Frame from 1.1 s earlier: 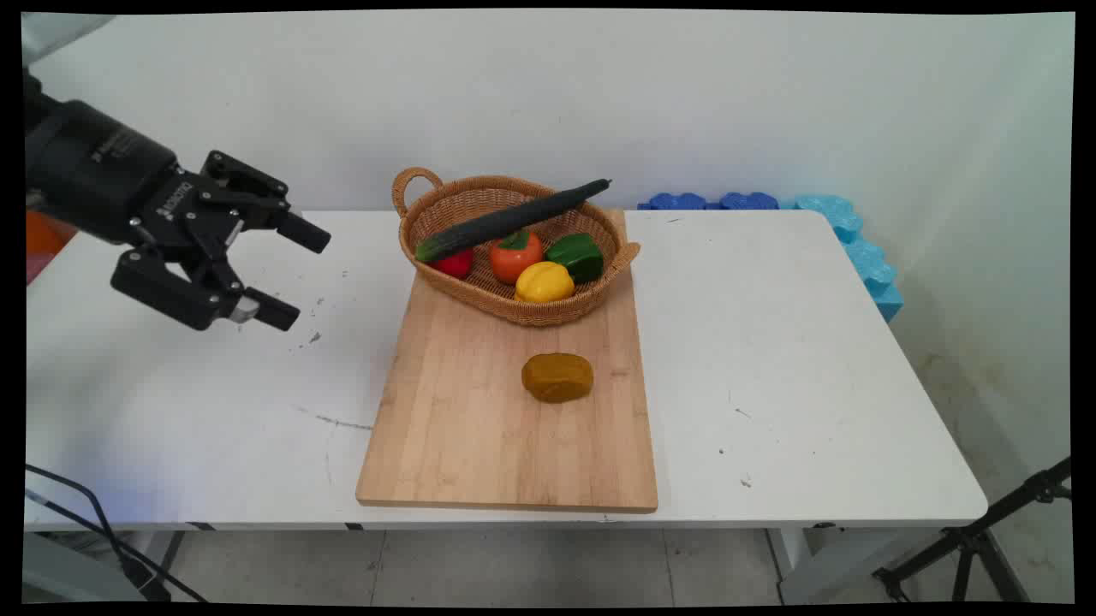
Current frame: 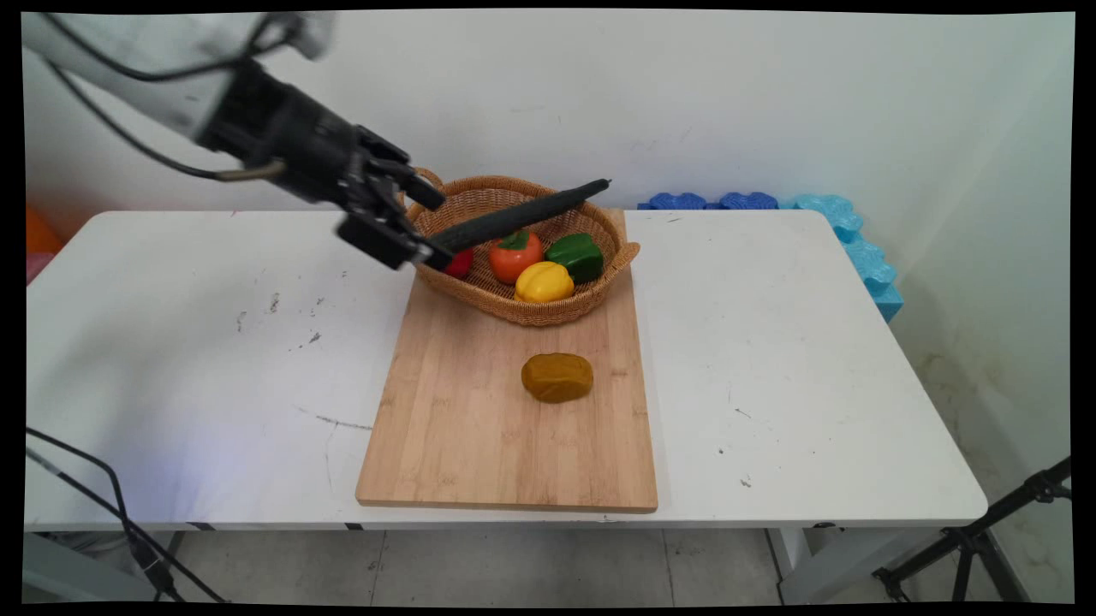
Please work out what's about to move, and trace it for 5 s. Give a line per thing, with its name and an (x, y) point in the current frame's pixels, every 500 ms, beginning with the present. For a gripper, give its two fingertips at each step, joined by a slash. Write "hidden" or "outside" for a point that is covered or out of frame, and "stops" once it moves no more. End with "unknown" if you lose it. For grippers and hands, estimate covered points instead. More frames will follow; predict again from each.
brown potato: (557, 376) (557, 376) (557, 376) (557, 376) (557, 376) (559, 374) (557, 346) (541, 270) (505, 192) (465, 172) (454, 188)
black two-finger gripper: (447, 262)/(440, 202) (512, 314)/(499, 256) (545, 359)/(529, 303) (559, 381)/(545, 324) (567, 394)/(558, 343) (569, 391)/(564, 354) (568, 361)/(562, 325) (553, 283)/(547, 247) (520, 201)/(515, 175) (482, 182)/(477, 160) (471, 196)/(466, 176)

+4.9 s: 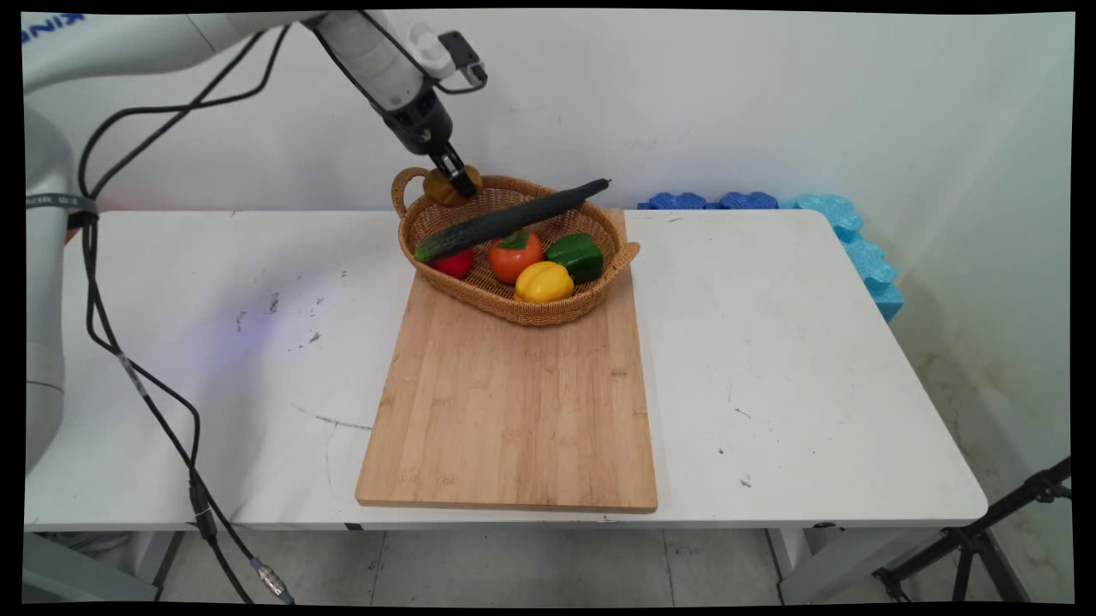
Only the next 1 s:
brown potato: (452, 185) (466, 207) (476, 228)
black two-finger gripper: (469, 193)/(464, 173) (484, 215)/(477, 194) (497, 228)/(483, 207)

